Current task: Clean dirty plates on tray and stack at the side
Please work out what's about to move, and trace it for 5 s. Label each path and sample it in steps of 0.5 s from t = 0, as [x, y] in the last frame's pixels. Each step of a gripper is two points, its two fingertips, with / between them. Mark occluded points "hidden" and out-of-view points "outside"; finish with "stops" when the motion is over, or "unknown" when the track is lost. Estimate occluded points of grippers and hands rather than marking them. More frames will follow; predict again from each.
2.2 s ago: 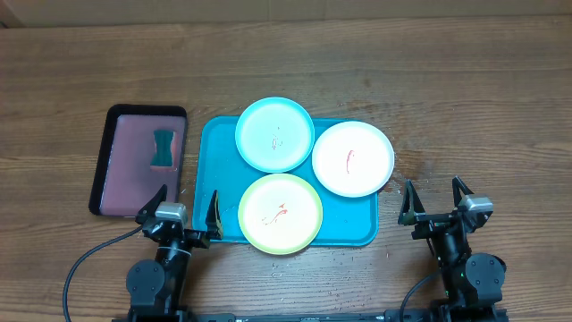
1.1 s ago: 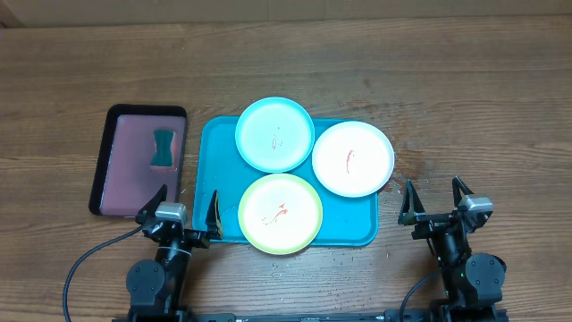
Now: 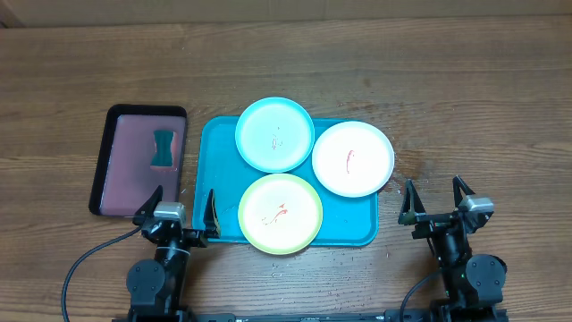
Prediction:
green and pink sponge: [164, 148] [164, 148] [164, 148] hidden [164, 148] [164, 148] [164, 148] [161, 146] [155, 140] [140, 135] [137, 131]
robot's left gripper: [164, 187]/[211, 191] [153, 192]/[202, 193] [149, 179]/[200, 177] [159, 183]/[207, 180] [126, 148]/[172, 140] [144, 135]/[171, 134] [157, 148]/[175, 147] [167, 149]/[167, 149] [152, 135]/[152, 135] [138, 146]/[138, 146] [136, 131]/[136, 131]
robot's right gripper: [408, 181]/[454, 177] [407, 180]/[451, 177] [399, 163]/[443, 165] [377, 159]/[415, 160] [326, 190]/[363, 182] [310, 199]/[347, 189] [309, 197]/[346, 186] [308, 198]/[345, 187] [313, 199]/[350, 189] [313, 195]/[350, 184] [312, 194]/[349, 183]

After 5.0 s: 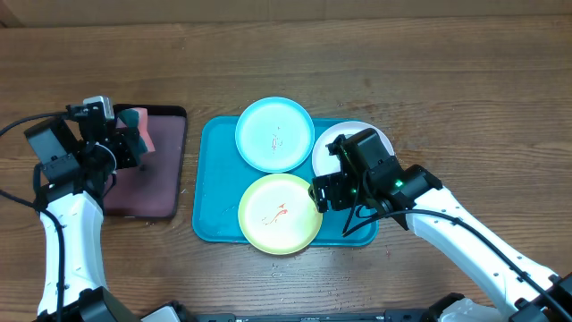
green and pink sponge: [137, 131] [139, 131] [140, 132] [159, 140] [206, 156] [251, 182] [283, 213] [281, 213] [274, 197] [283, 201] [265, 184]
yellow plate: [281, 214] [281, 214] [281, 214] [281, 214] [281, 214] [283, 214] [285, 214] [285, 211] [283, 207] [283, 206] [281, 201]
light blue plate: [274, 135] [274, 135] [274, 135] [274, 135] [274, 135] [274, 135] [274, 135] [274, 133] [273, 127] stops
robot's left gripper: [136, 131]/[136, 131] [139, 130]/[139, 130] [139, 130]/[139, 130] [157, 149]/[157, 148] [186, 156]/[186, 156] [257, 179]/[258, 179] [280, 212]/[280, 212] [275, 209]/[275, 210] [273, 191]/[273, 191] [283, 205]/[284, 205] [269, 176]/[269, 176]
robot's right gripper: [312, 194]/[349, 183] [312, 194]/[349, 183] [312, 194]/[349, 183] [318, 205]/[351, 196] [319, 215]/[340, 210] [325, 219]/[334, 217] [326, 216]/[329, 215] [325, 215]/[328, 214] [324, 216]/[328, 215] [324, 216]/[328, 215] [319, 217]/[334, 214]

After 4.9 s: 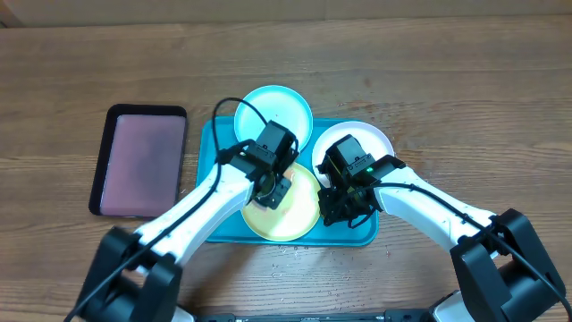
green and pink sponge: [274, 190] [227, 161] [176, 154] [178, 155] [178, 155] [175, 155] [167, 157] [158, 159] [156, 159] [159, 159] [161, 159]
yellow plate: [281, 201] [281, 200] [281, 200] [277, 220] [280, 199] [279, 154] [268, 148] [257, 142] [253, 140] stops
robot's left gripper: [268, 185]/[268, 185] [224, 154]/[225, 154] [173, 151]/[173, 151] [175, 152]/[176, 152] [175, 152]/[176, 152] [171, 152]/[171, 152] [156, 146]/[156, 146] [145, 153]/[146, 153] [129, 146]/[165, 142] [154, 147]/[160, 146] [140, 158]/[177, 154]
robot's right gripper: [324, 216]/[329, 215] [315, 213]/[331, 209] [317, 210]/[324, 208] [313, 208]/[313, 208] [317, 175]/[317, 175] [319, 136]/[319, 136] [294, 135]/[294, 135] [291, 130]/[291, 130] stops

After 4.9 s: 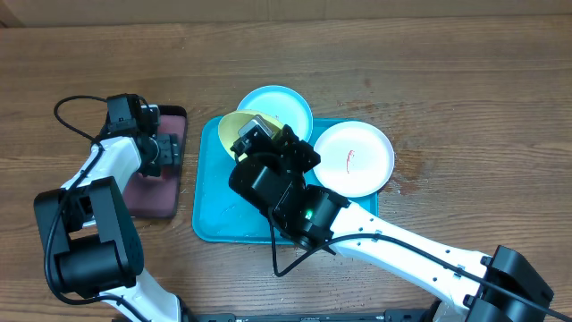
yellow plate: [253, 140] [253, 140] [254, 139] [258, 135] [269, 126] [308, 110] [375, 119] [427, 132] [431, 136] [428, 140] [428, 140]
robot's left gripper: [142, 153]/[174, 151] [158, 167]/[164, 166] [146, 164]/[170, 161] [139, 157]/[169, 151] stops
robot's right gripper: [291, 130]/[291, 130] [291, 130]/[291, 130] [291, 130]/[291, 130] [292, 128]/[293, 128] [302, 126]/[302, 126] [352, 109]/[352, 109] [445, 125]/[445, 125] [461, 158]/[461, 158] [465, 156]/[467, 158] [435, 143]/[446, 151] [358, 113]/[378, 111]

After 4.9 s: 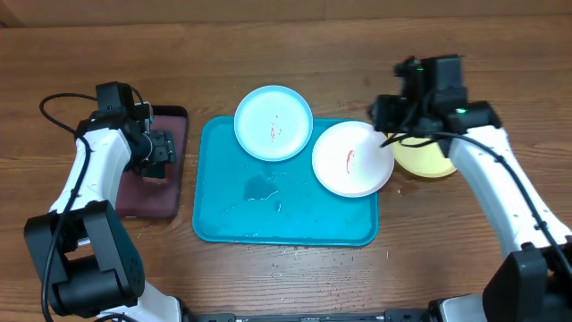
green and pink sponge: [156, 165] [156, 165] [156, 165] [156, 165] [156, 165] [157, 164] [156, 162] [145, 156] [141, 150] [157, 147] [170, 147]
light blue plate: [273, 123] [273, 123] [273, 123] [270, 129] [256, 153] [248, 165] stops
robot's left gripper: [139, 159]/[171, 153] [139, 160]/[171, 153] [139, 160]/[171, 154] [140, 161]/[171, 155] [141, 159]/[170, 154] [151, 161]/[168, 158] [162, 165]/[162, 165] [138, 143]/[139, 143] [140, 150]/[140, 150] [158, 146]/[158, 146] [159, 147]/[160, 147]
robot's right gripper: [368, 113]/[388, 113] [326, 104]/[344, 100] [308, 113]/[321, 112] [311, 127]/[311, 127] [291, 153]/[291, 153] [287, 158]/[287, 158] stops

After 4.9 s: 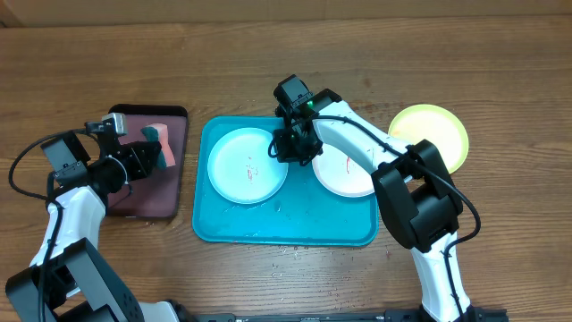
green and pink sponge: [159, 146] [215, 154] [249, 165] [249, 166] [240, 154] [224, 148] [208, 142] [191, 147] [175, 154] [168, 157] [164, 158]
light blue plate: [248, 165] [248, 165] [248, 165] [248, 165] [248, 165] [248, 165] [248, 165] [257, 151] [268, 133] [266, 123] [261, 114]
robot's left gripper: [159, 145]/[159, 145] [207, 144]/[207, 144] [255, 169]/[255, 169] [234, 163]/[234, 163] [261, 160]/[262, 160] [243, 165]/[244, 165] [214, 145]/[215, 145] [172, 143]/[172, 143] [172, 153]/[172, 153] [160, 152]/[161, 152] [156, 152]/[164, 152]
robot's right gripper: [287, 158]/[287, 158] [287, 160]/[287, 160] [287, 160]/[287, 160] [287, 161]/[287, 161] [287, 161]/[287, 161] [287, 161]/[287, 161] [283, 162]/[292, 162] [286, 162]/[286, 162] [308, 127]/[308, 127] [305, 112]/[305, 112] [298, 109]/[298, 109]

